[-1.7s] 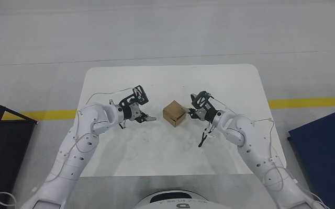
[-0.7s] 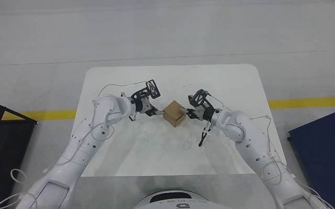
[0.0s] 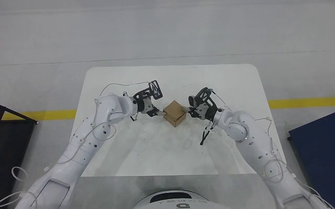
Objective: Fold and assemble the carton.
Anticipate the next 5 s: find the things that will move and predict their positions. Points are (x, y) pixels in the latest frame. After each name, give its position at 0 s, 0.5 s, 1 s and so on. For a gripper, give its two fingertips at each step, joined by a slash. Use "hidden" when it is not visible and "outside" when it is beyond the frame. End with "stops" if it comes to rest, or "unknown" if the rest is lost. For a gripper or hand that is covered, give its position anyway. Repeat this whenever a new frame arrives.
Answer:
robot's right gripper: (180, 109)/(189, 99) (178, 111)/(186, 101) (179, 111)/(186, 101) (178, 111)/(183, 102) (178, 110)/(182, 103) (177, 111)/(181, 104) (176, 112)/(180, 105) (176, 112)/(180, 105) (175, 113)/(181, 104) (175, 114)/(182, 103) (177, 114)/(185, 100)

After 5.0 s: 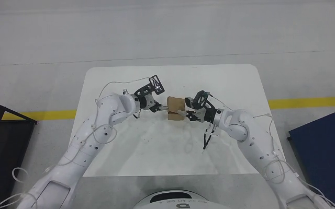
robot's left gripper: (155, 84)/(168, 110) (151, 82)/(166, 107) (151, 80)/(167, 105) (155, 79)/(170, 104) (152, 80)/(167, 104) (152, 78)/(168, 102) (156, 81)/(169, 108) (155, 79)/(169, 105) (157, 80)/(171, 106) (157, 80)/(170, 107) (163, 84)/(172, 112)
robot's right gripper: (177, 114)/(185, 100) (178, 113)/(187, 99) (179, 108)/(186, 100) stops

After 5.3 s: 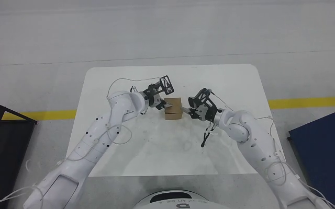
small brown cardboard carton: (173, 109) (173, 109) (173, 109) (173, 109) (173, 109) (173, 110) (173, 108) (173, 105) (173, 105) (170, 106) (166, 107)
robot's left gripper: (160, 81)/(172, 108) (149, 78)/(164, 105) (137, 81)/(156, 105) (139, 80)/(157, 104) (131, 76)/(152, 98) (134, 75)/(154, 97) (145, 71)/(163, 95) (152, 65)/(168, 88) (152, 65)/(168, 87) (145, 69)/(162, 91) (129, 83)/(149, 106)
robot's right gripper: (180, 110)/(189, 100) (177, 108)/(185, 97) (174, 106)/(174, 106) (174, 106)/(174, 106) (162, 109)/(162, 109) (163, 111)/(163, 111) (168, 119)/(168, 118) (172, 114)/(172, 114) (169, 114)/(169, 114) (191, 101)/(191, 101) (178, 105)/(178, 104)

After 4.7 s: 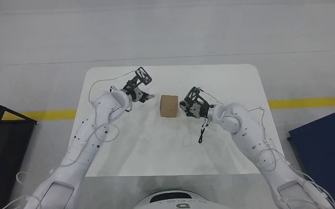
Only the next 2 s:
robot's left gripper: (136, 76)/(155, 98) (130, 86)/(149, 109) (135, 86)/(151, 110) (136, 86)/(153, 109) (142, 81)/(160, 104)
robot's right gripper: (179, 106)/(179, 105) (173, 108)/(173, 107) (187, 104)/(187, 104) (192, 103)/(192, 103) (202, 103)/(202, 103)

